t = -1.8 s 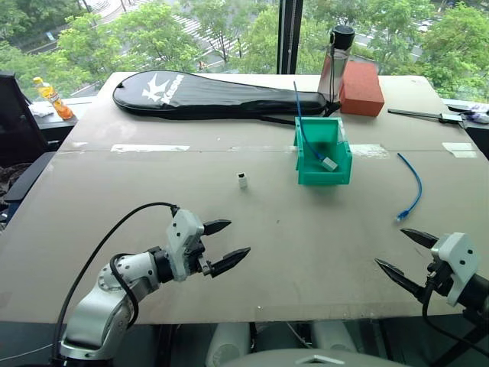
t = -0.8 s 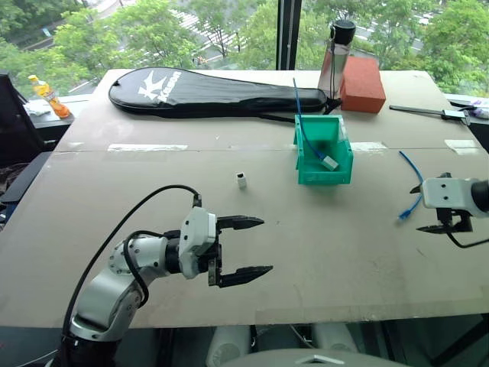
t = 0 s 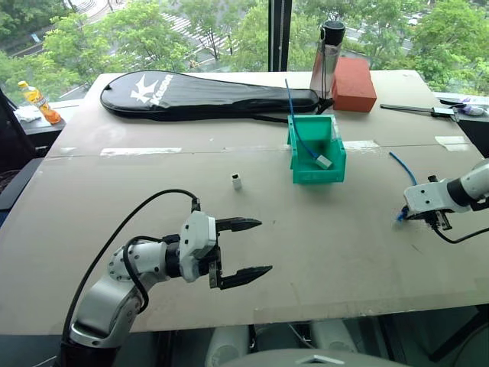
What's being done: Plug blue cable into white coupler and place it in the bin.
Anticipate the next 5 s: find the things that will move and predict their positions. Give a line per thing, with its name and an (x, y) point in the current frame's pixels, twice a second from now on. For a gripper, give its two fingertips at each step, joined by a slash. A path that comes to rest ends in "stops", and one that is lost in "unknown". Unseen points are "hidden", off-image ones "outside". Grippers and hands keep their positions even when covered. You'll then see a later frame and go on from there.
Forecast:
blue network cable: (413, 187) (389, 188) (353, 198) (332, 202) (324, 203) (324, 203) (337, 199) (350, 190) (362, 176) (355, 182) (346, 176)
left gripper: (262, 223)/(273, 267) (258, 216)/(272, 255) (249, 209)/(265, 242) (257, 203)/(271, 235) (269, 196)/(279, 227) (280, 201)/(284, 217) (294, 203)/(296, 209) (306, 196)/(309, 204) (308, 194)/(311, 202) (307, 194)/(310, 202) (303, 186)/(307, 194)
right gripper: (402, 210)/(404, 218) (372, 204)/(374, 210) (324, 213)/(325, 219) (316, 186)/(310, 214) (341, 200)/(324, 235) (368, 216)/(344, 250) (350, 213)/(326, 232) (323, 200)/(308, 203) (319, 188)/(315, 190) (316, 195)/(312, 196) (314, 191)/(310, 191)

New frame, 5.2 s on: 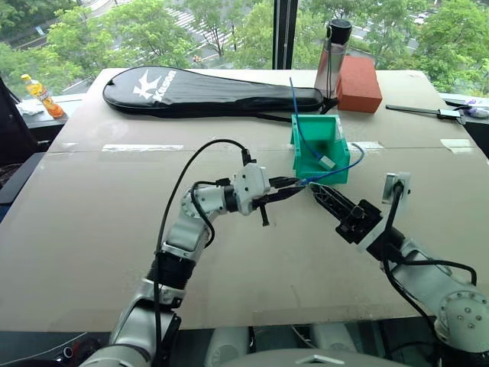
blue network cable: (342, 168) (347, 171) (348, 175) (343, 173) (338, 171) (340, 164) (355, 167) (355, 169) (355, 171) (355, 173) (362, 156)
white coupler: hidden hidden hidden hidden hidden hidden hidden hidden hidden (241, 180) (251, 179)
left gripper: (300, 180)/(305, 187) (302, 181)/(306, 189) (305, 184)/(309, 192) (301, 182)/(305, 190) (299, 180)/(303, 189) (297, 177)/(301, 185) (303, 186)/(307, 193) (278, 179)/(286, 189) (254, 172)/(265, 186) (233, 165)/(246, 183) (252, 175)/(257, 183)
right gripper: (314, 184)/(309, 183) (305, 178)/(301, 179) (309, 176)/(305, 177) (305, 176)/(301, 177) (302, 177)/(298, 177) (306, 186)/(301, 186) (309, 177)/(306, 177) (310, 179)/(307, 179) (311, 181)/(308, 182) (312, 183)/(309, 184) (314, 174)/(310, 178)

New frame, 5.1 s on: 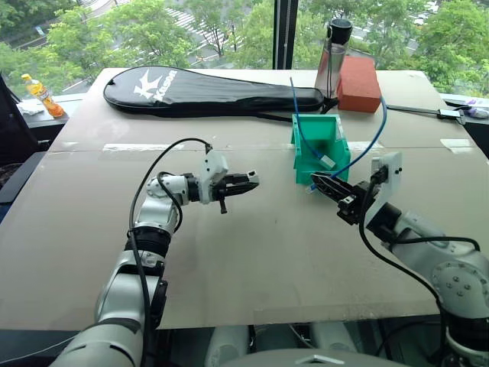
blue network cable: (363, 152) (330, 115) (298, 134) (286, 150) (282, 157) (279, 164) (276, 157) (281, 113) (303, 94) (302, 131) (305, 128)
white coupler: (253, 179) (286, 195) (291, 210) (293, 214) (293, 214) (293, 214) (293, 213) (307, 168) (327, 145) (325, 168) (331, 168)
left gripper: (256, 177)/(259, 183) (288, 195)/(291, 204) (293, 210)/(295, 218) (293, 213)/(295, 222) (293, 213)/(295, 222) (293, 213)/(295, 222) (293, 209)/(296, 217) (309, 167)/(313, 174) (327, 135)/(334, 142) (284, 136)/(305, 146) (209, 187)/(227, 207)
right gripper: (314, 173)/(310, 177) (299, 163)/(297, 169) (290, 183)/(289, 189) (285, 194)/(285, 201) (283, 200)/(283, 206) (283, 203)/(283, 209) (294, 196)/(292, 213) (351, 177)/(334, 199) (397, 197)/(369, 212) (401, 195)/(373, 212) (410, 193)/(382, 221)

